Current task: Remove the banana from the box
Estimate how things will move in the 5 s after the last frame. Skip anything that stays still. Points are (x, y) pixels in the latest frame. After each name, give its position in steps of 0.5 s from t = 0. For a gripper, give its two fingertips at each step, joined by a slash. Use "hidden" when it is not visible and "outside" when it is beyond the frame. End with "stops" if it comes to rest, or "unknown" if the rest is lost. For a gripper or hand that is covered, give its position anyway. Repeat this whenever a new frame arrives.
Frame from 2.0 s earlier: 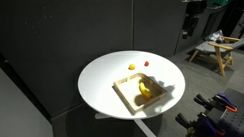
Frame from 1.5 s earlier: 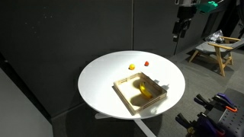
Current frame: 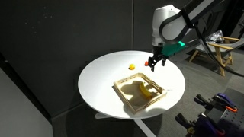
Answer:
gripper: (163, 66)/(153, 71) (156, 74)/(147, 79) (156, 75)/(146, 80) (156, 76)/(147, 81) (155, 79)/(145, 83) (153, 80)/(143, 84) (151, 82)/(141, 85) (149, 84)/(138, 88) (148, 85)/(138, 89) (148, 86)/(139, 90) (147, 88)/(140, 90)

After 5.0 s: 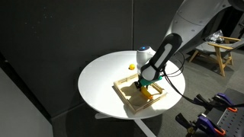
yellow banana: (146, 92) (147, 91) (148, 88) (151, 83) (157, 77) (163, 73) (167, 74) (168, 76) (170, 79) (171, 80) (172, 82)
gripper: (147, 88)/(140, 90) (146, 87)/(142, 89) (146, 84)/(142, 86) (148, 80)/(145, 82) (155, 74)/(151, 77) (160, 71)/(156, 72) (164, 71)/(160, 73) (166, 73)/(162, 75) (168, 76)/(164, 77) (169, 77)/(165, 78) (170, 79)/(166, 80)

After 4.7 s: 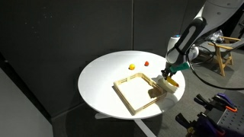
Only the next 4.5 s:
gripper: (170, 79)/(166, 80) (172, 79)/(165, 81) (172, 78)/(162, 80) (171, 75)/(161, 78) (172, 70)/(163, 74) (171, 68)/(161, 73) (169, 68)/(159, 72) (169, 67)/(159, 72) stops

